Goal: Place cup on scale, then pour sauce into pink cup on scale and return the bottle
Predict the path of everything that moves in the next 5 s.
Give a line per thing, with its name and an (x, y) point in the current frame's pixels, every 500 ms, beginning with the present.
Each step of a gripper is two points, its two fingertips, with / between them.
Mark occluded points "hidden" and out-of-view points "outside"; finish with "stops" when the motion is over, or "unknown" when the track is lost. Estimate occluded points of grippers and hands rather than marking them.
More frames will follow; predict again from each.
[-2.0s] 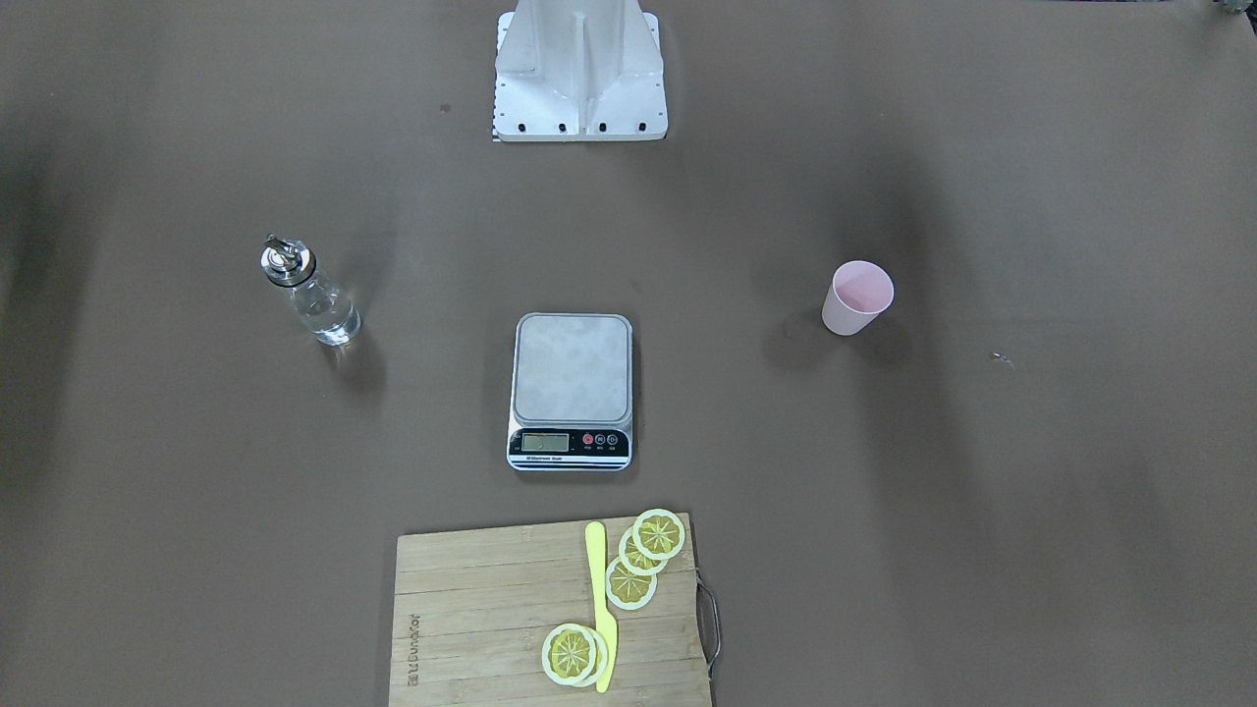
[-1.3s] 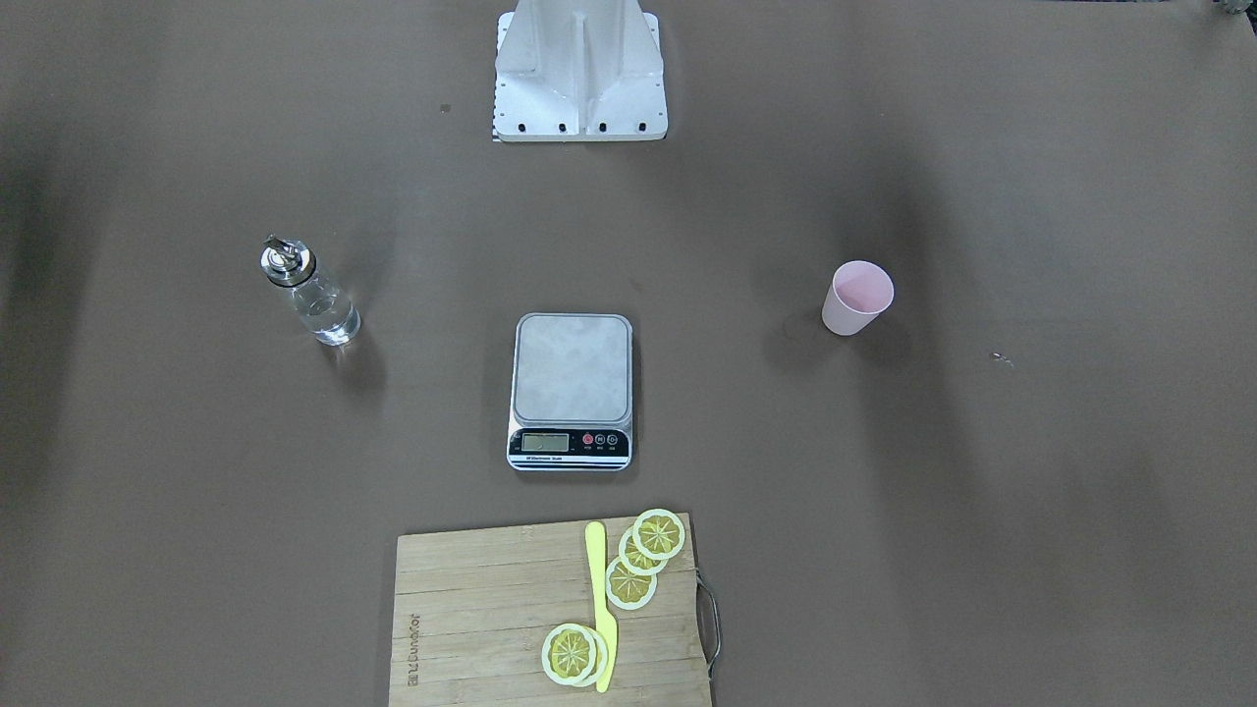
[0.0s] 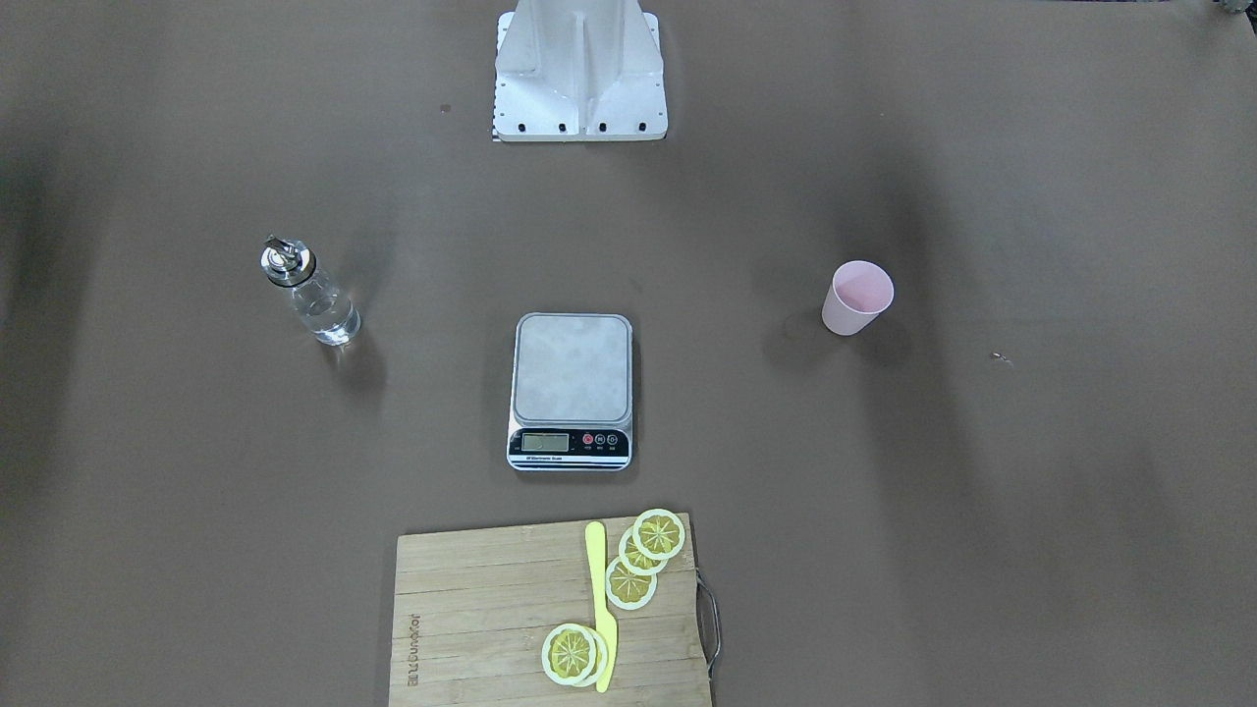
pink plastic cup: (856, 298) (856, 298) (856, 298) (856, 298) (856, 298) (856, 298) (856, 298) (855, 298) (851, 297) (826, 291) (699, 300)
robot's left gripper: outside outside outside outside/(1249, 303) (1103, 284)/(1036, 296) (949, 285)/(886, 292) (927, 293)/(867, 302) (904, 293)/(853, 299) (878, 292)/(869, 293) (857, 287)/(855, 288) (732, 290)/(730, 290)

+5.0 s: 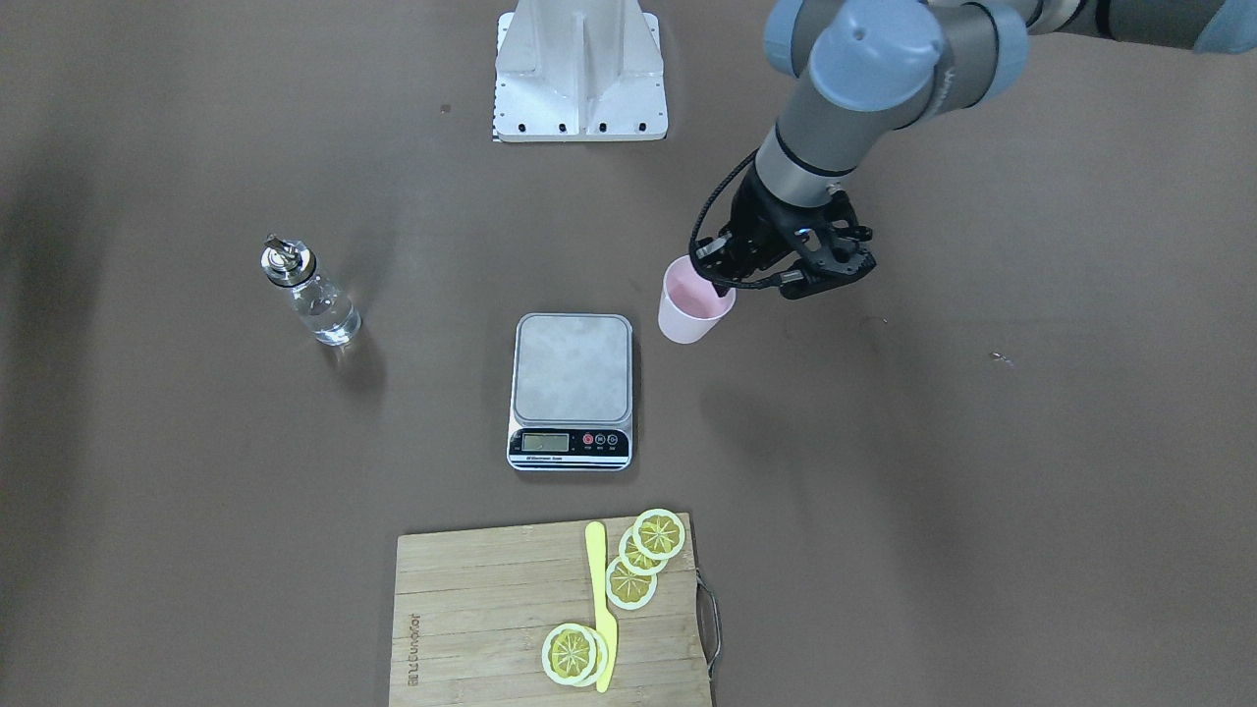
pink plastic cup: (693, 300) (648, 317) (603, 333) (568, 346) stops
robot's left gripper: (725, 290)/(723, 291) (625, 314)/(623, 314) (597, 330)/(595, 330) (598, 334)/(596, 334) (642, 332)/(593, 345) (722, 316)/(654, 335) (760, 321)/(693, 339) (771, 324)/(704, 342) (780, 326)/(714, 344) stops
robot's right gripper: outside outside outside outside (53, 259)/outside (167, 218)/(60, 255) (221, 198)/(131, 232) (264, 189)/(183, 217) (289, 198)/(211, 221) (318, 218)/(243, 238) (349, 240)/(276, 260)

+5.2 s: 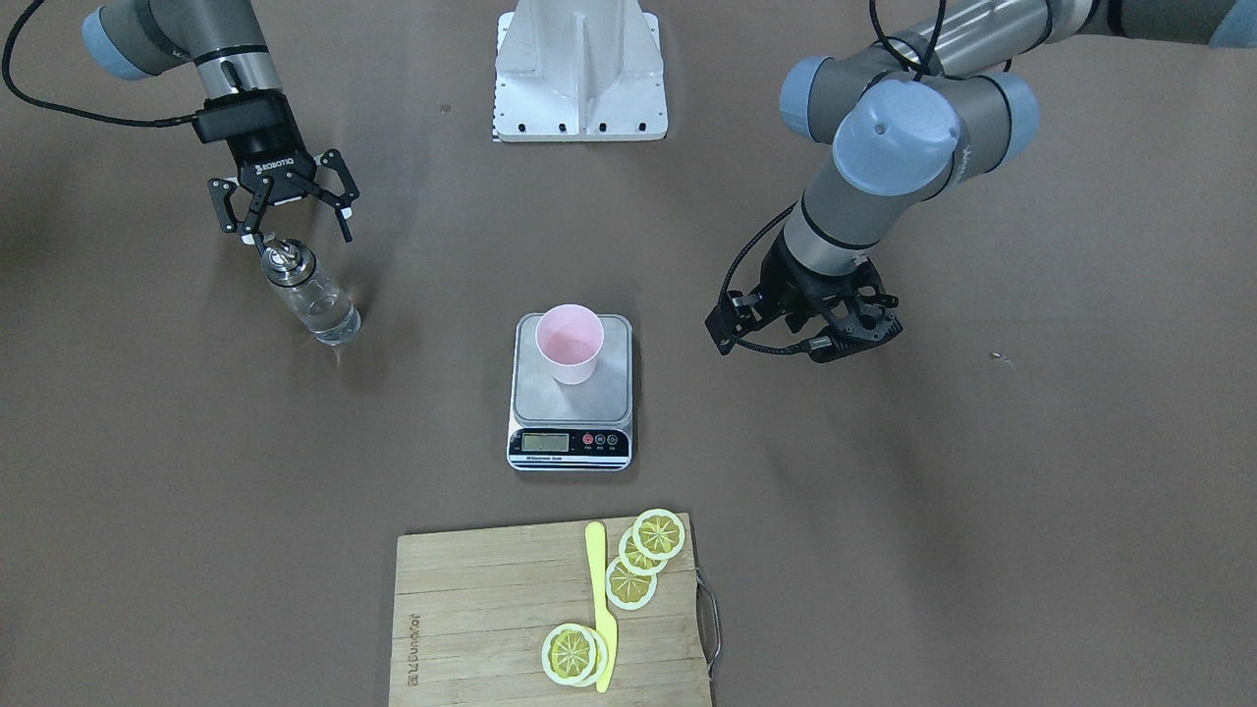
clear glass bottle with metal spout: (314, 295) (314, 295) (314, 295) (314, 295) (313, 295) (310, 296) (315, 305) (320, 315) (330, 327) (362, 353) (384, 366)
robot's left gripper: (788, 329)/(723, 348) (788, 329)/(723, 349) (793, 335)/(727, 353) (803, 340)/(736, 357) (803, 341)/(737, 358) (805, 342)/(738, 359) (825, 350)/(757, 368) (962, 374)/(888, 384) (1113, 389)/(1030, 390) (1147, 388)/(1064, 390) (1151, 395)/(1070, 398)
robot's right gripper: (348, 244)/(274, 263) (337, 255)/(262, 271) (340, 267)/(264, 285) (352, 279)/(277, 298) (347, 284)/(274, 302) (335, 296)/(282, 310) (335, 315)/(276, 328) (355, 319)/(290, 325) (375, 340)/(319, 338) (416, 367)/(375, 361) (426, 385)/(395, 376)

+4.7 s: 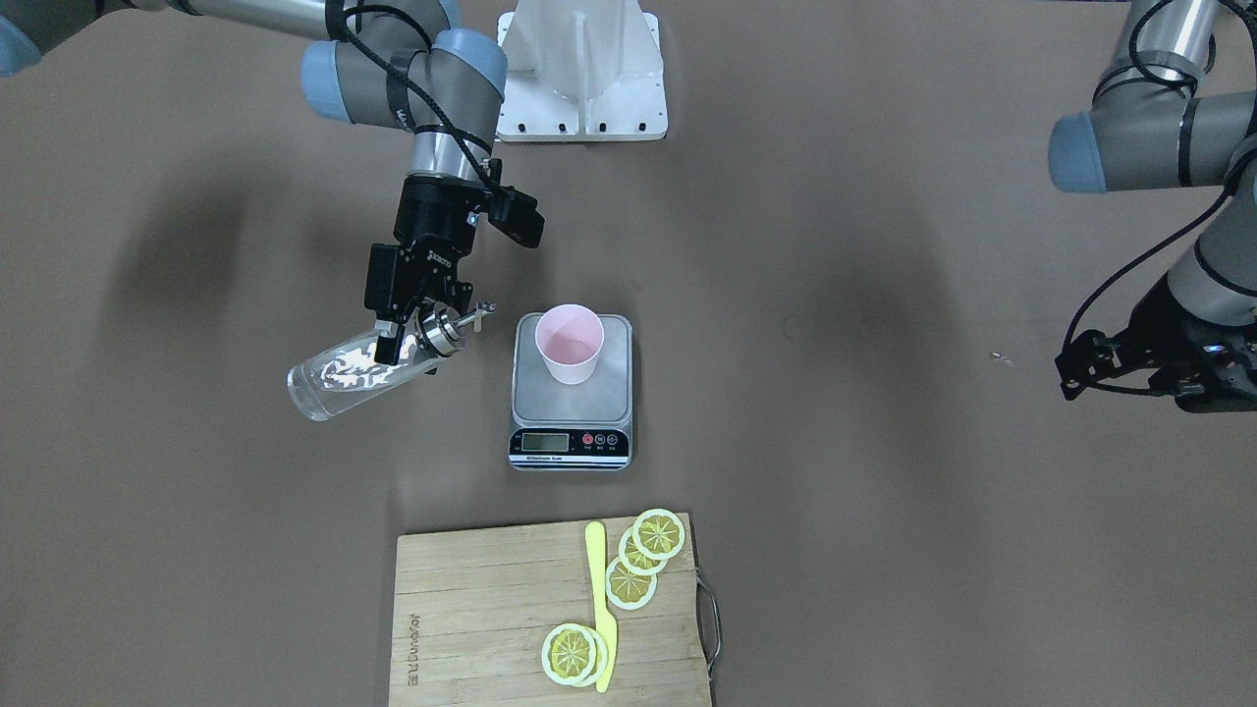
clear glass bottle with metal spout: (377, 365) (390, 366) (403, 367) (408, 365) (410, 363) (412, 361) (419, 368) (343, 381) (253, 395) (169, 409) (169, 420)
robot's left gripper: (1150, 390)/(1068, 393) (1152, 403)/(1072, 406) (1155, 409)/(1076, 413) (1158, 414)/(1079, 418) (1159, 417)/(1081, 421) (1159, 422)/(1081, 426) (1158, 428)/(1079, 432) (1157, 436)/(1076, 438) (1161, 441)/(1078, 443) stops
robot's right gripper: (418, 378)/(382, 370) (436, 383)/(411, 371) (445, 382)/(428, 366) (447, 382)/(437, 361) (446, 382)/(439, 360) (452, 380)/(440, 357) (462, 382)/(436, 364) (401, 387)/(351, 381) (280, 401)/(207, 404) (193, 421)/(122, 427) (187, 433)/(124, 439)

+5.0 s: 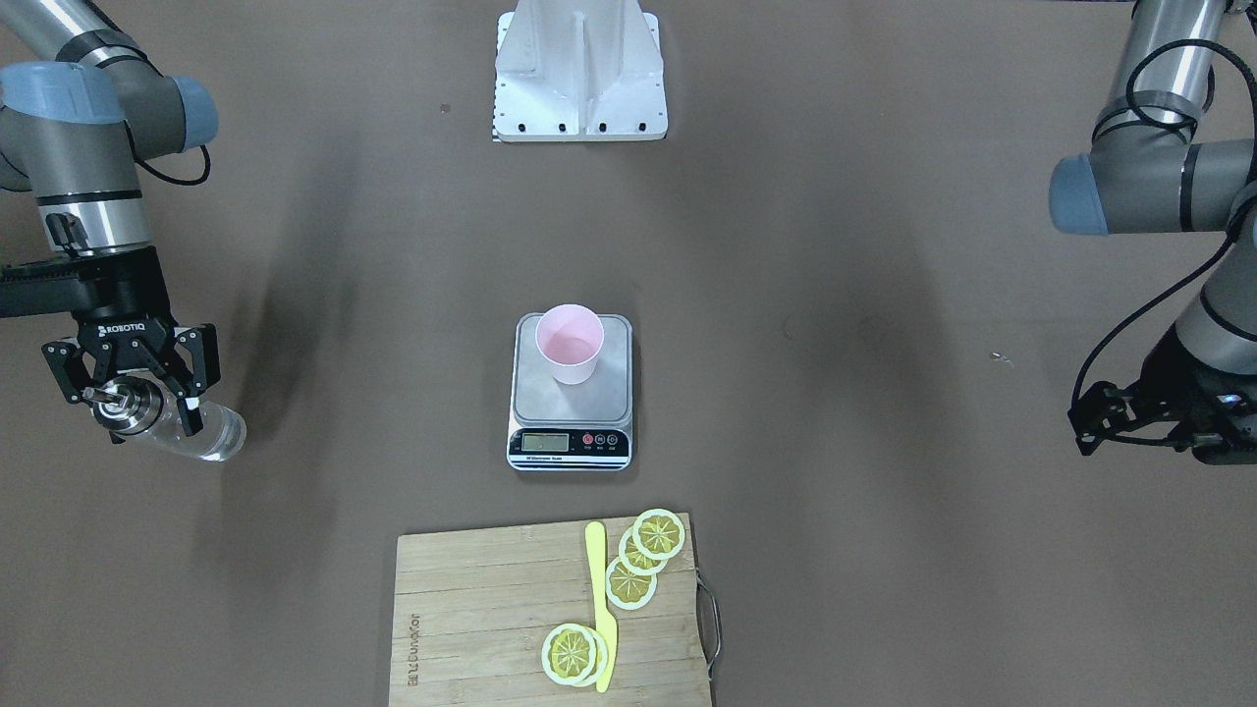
robot's right gripper: (188, 433)/(125, 439) (192, 438)/(130, 443) (186, 445)/(124, 449) (169, 448)/(108, 453) (186, 444)/(125, 449) (194, 442)/(133, 447) (197, 441)/(136, 446) (198, 440)/(137, 445) (213, 430)/(125, 438) (198, 377)/(109, 386) (162, 280)/(67, 292)

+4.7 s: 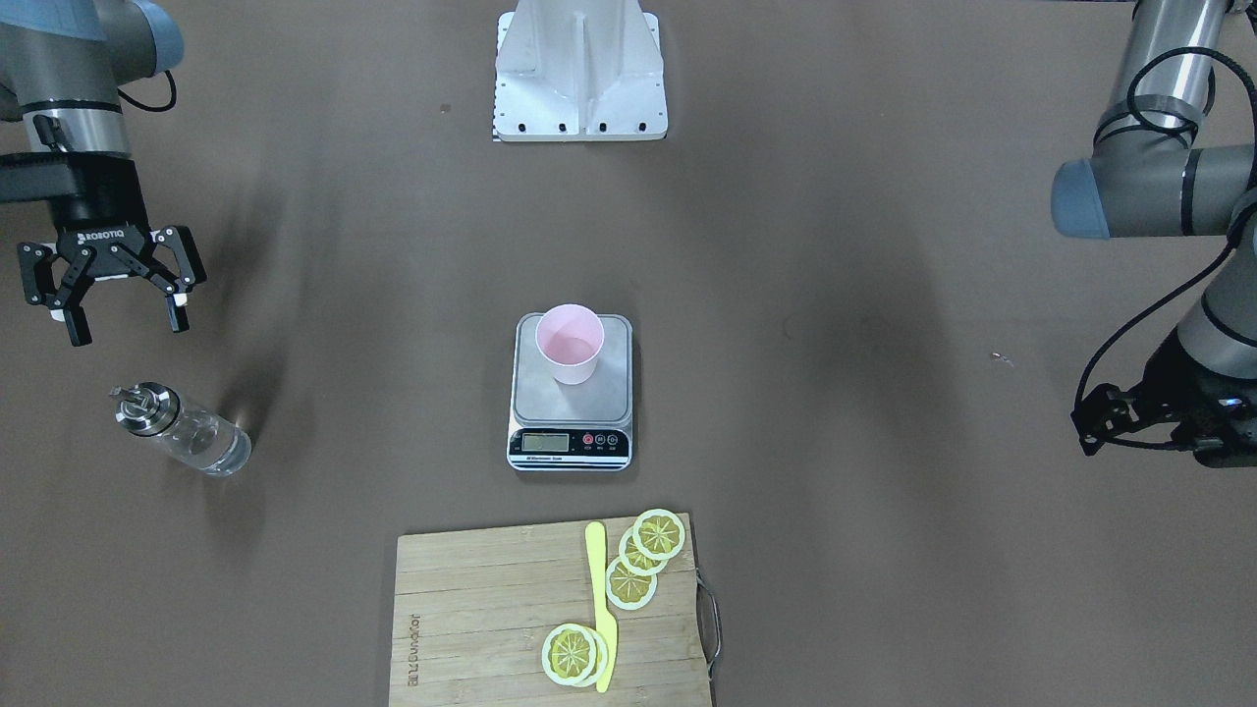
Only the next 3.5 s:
robot's left gripper: (1173, 444)/(1087, 448) (1175, 443)/(1089, 447) (1218, 447)/(1129, 453) outside outside outside outside outside
robot's right gripper: (178, 333)/(87, 343) (138, 255)/(39, 269) outside outside outside outside outside outside

